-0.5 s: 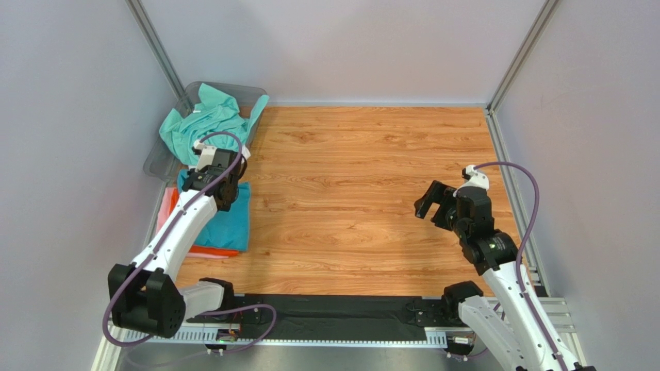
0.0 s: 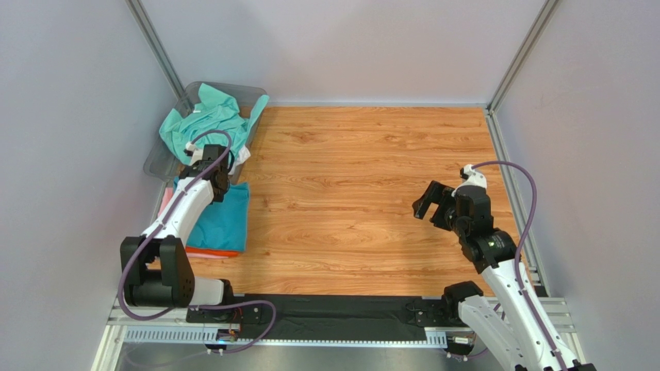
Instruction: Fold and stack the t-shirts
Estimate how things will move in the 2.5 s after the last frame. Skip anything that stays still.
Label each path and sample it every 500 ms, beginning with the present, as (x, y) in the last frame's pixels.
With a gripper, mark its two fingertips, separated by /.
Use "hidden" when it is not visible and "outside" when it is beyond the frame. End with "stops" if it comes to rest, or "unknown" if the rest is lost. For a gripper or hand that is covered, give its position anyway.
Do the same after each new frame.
robot's left gripper: (180, 207)/(180, 207) (175, 212)/(175, 212) (171, 210)/(174, 210) (163, 203)/(192, 191) (234, 186)/(257, 179) (247, 191)/(267, 185)

